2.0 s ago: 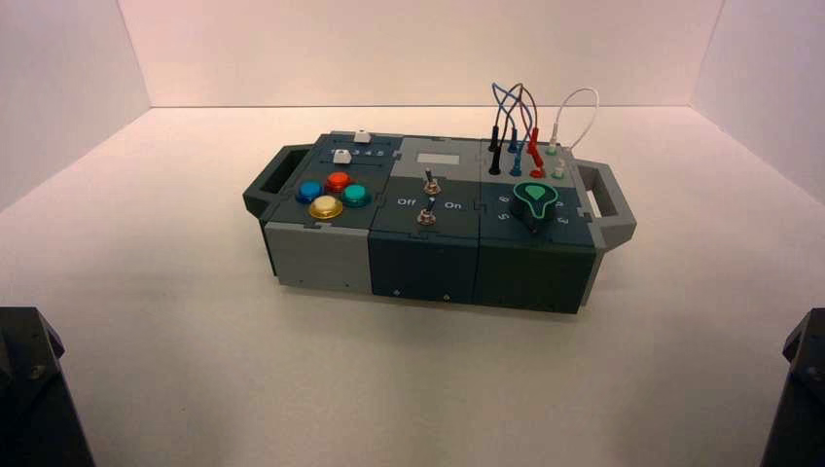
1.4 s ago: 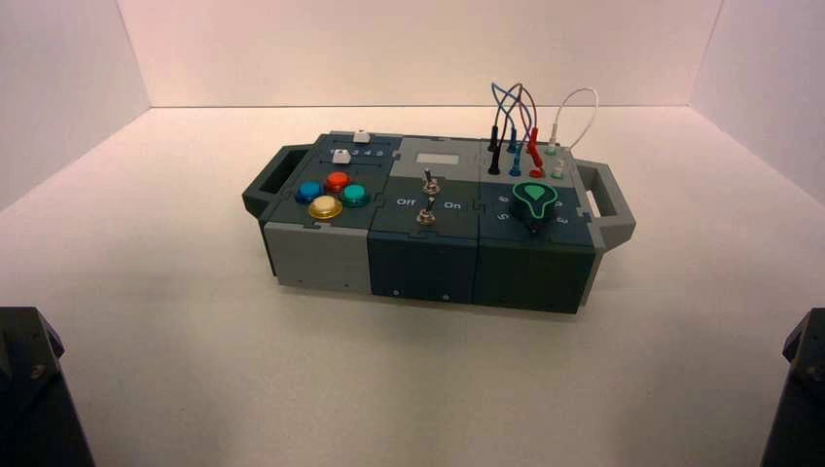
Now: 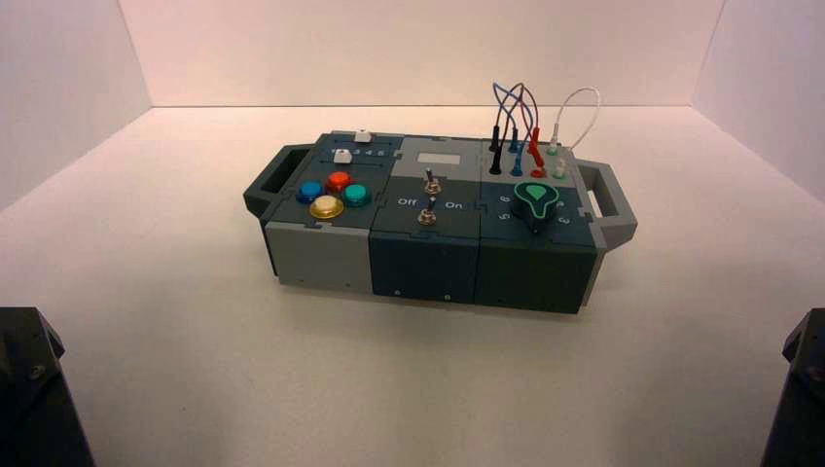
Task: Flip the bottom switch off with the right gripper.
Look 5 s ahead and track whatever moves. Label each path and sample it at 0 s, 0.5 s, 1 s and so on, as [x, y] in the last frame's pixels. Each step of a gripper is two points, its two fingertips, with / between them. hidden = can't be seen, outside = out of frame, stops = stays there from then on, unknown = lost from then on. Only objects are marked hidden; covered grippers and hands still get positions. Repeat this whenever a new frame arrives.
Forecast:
left gripper: outside [141, 20]/[148, 18] [144, 28]/[151, 25] [144, 36]/[151, 34] [148, 42]/[155, 39] [163, 54]/[170, 52] [188, 75]/[195, 72] [221, 112]/[227, 110] [224, 138]/[229, 137] [250, 164]/[254, 163] [266, 168]/[270, 166]
right gripper: outside [686, 24]/[690, 30] [665, 41]/[671, 47] [651, 54]/[658, 60] [626, 86]/[632, 92] [586, 110]/[592, 115] [546, 126]/[553, 132] [513, 136]/[519, 141] [481, 156]/[487, 160] [485, 161]/[491, 165] [490, 169]/[496, 173]

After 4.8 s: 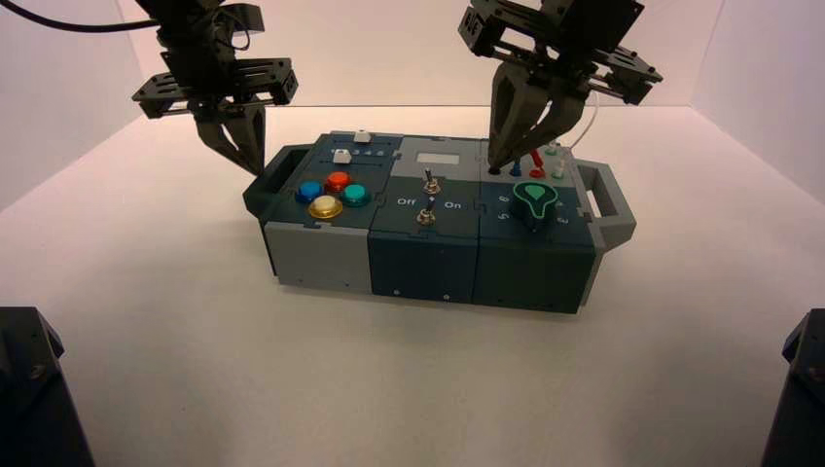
left gripper: [258, 175]/[262, 174] [279, 156]/[283, 155] [292, 165]/[297, 164] [287, 177]/[293, 176] stops
right gripper: [489, 165]/[495, 169] [492, 175]/[498, 178] [494, 181]/[500, 184] [480, 194]/[486, 196] [466, 206]/[473, 207] [460, 211]/[467, 212] [458, 211]/[464, 212] [445, 209]/[451, 211] [430, 216]/[435, 216] [436, 224]/[442, 224] [438, 222]/[445, 222]

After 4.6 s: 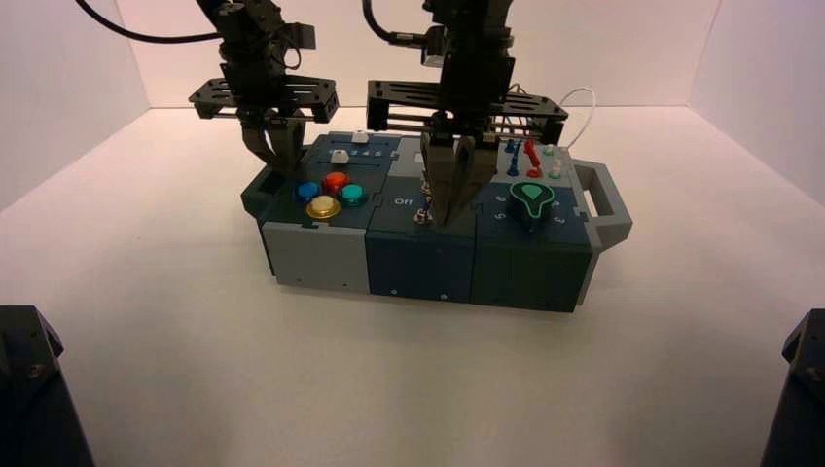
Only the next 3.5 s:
right gripper: [438, 226]/[445, 226] [438, 221]/[445, 221] [438, 217]/[445, 217] [437, 212]/[443, 212] [433, 210]/[439, 210] [439, 208]/[446, 208] [458, 202]/[465, 202] [477, 196]/[483, 196]

